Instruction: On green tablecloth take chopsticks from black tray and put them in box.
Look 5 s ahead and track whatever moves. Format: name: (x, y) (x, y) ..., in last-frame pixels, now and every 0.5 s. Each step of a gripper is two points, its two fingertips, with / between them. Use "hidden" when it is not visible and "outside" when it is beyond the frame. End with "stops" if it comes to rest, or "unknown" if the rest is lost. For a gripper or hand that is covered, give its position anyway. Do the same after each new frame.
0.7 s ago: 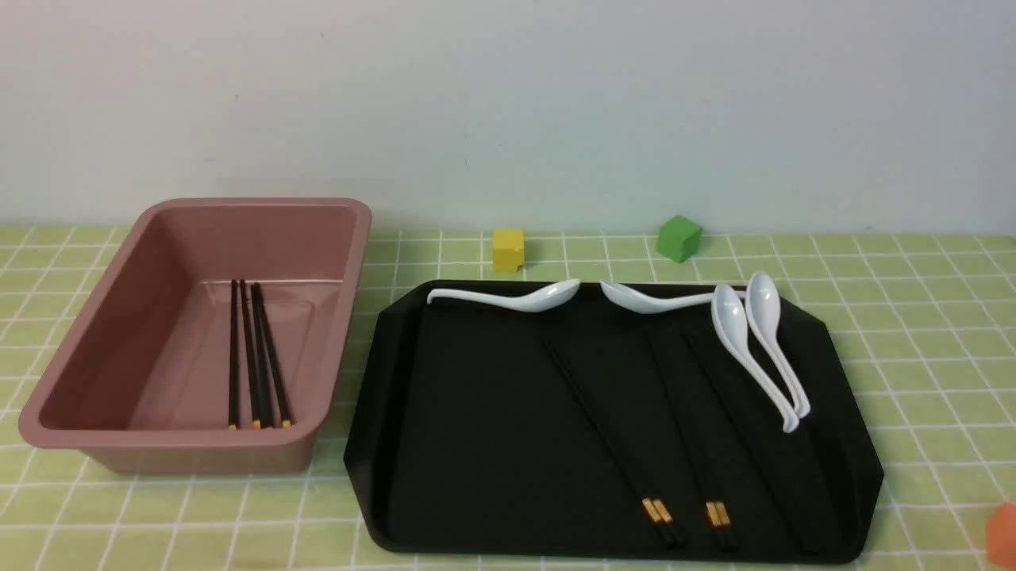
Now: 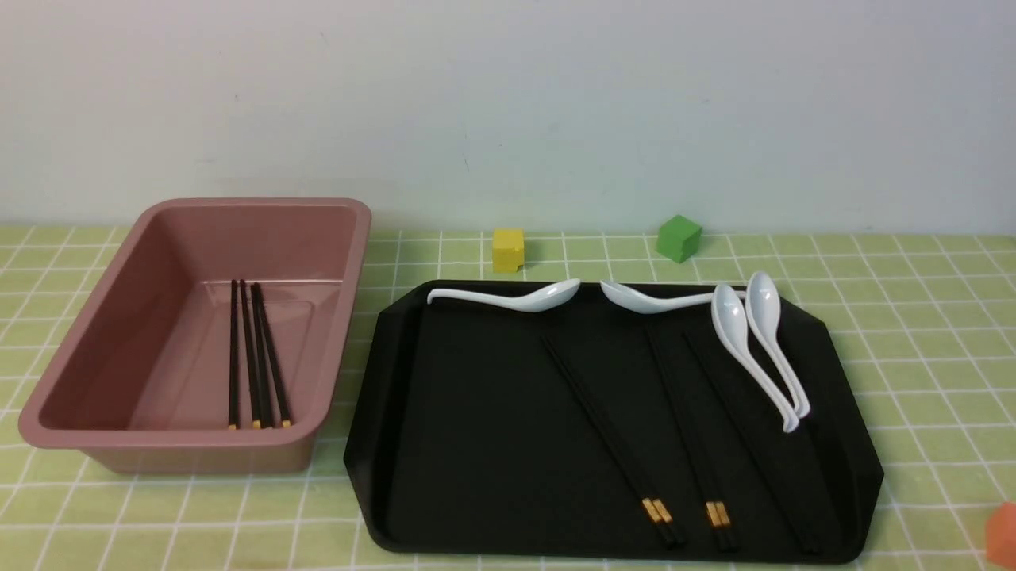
pair of black chopsticks with gold bands: (608, 441) (608, 441) (608, 441) (608, 441) (608, 441) (608, 441) (608, 441) (605, 442) (591, 443) (567, 389) (491, 215)
robot's left gripper: outside outside (5, 459)/outside (219, 558)/(230, 551) (393, 455)/(421, 448) (526, 414)/(567, 396) (596, 437)/(631, 414) (590, 467)/(617, 452) (588, 469)/(604, 462) (577, 439)/(592, 435) (445, 184)/(463, 178)

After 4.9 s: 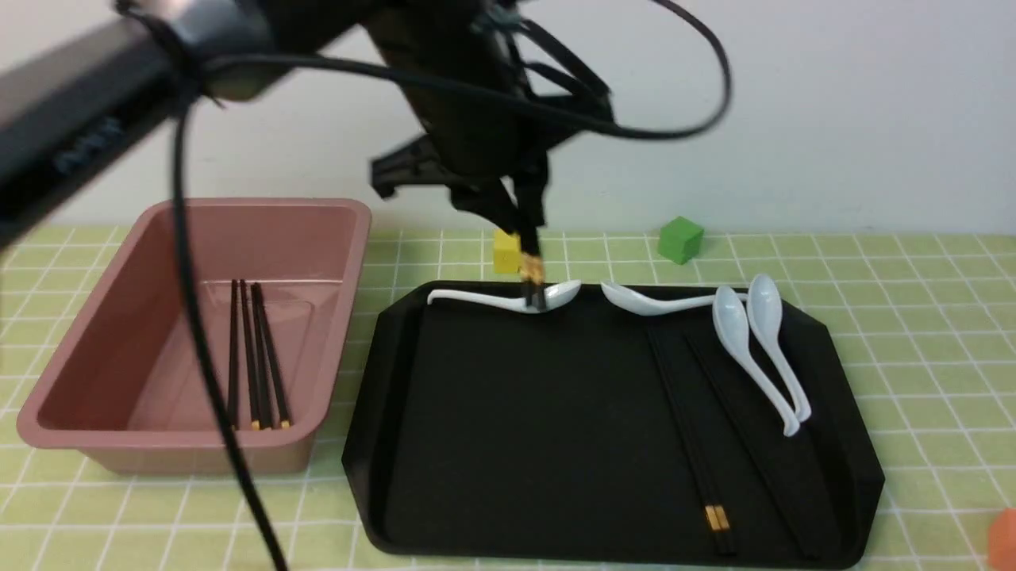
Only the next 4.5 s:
pair of black chopsticks with gold bands: (518, 200) (384, 278) (251, 355) stops
robot's left gripper: (519, 211)/(537, 206) (197, 307)/(215, 303) (219, 361)/(249, 357) (158, 262)/(170, 261) outside outside outside outside outside outside

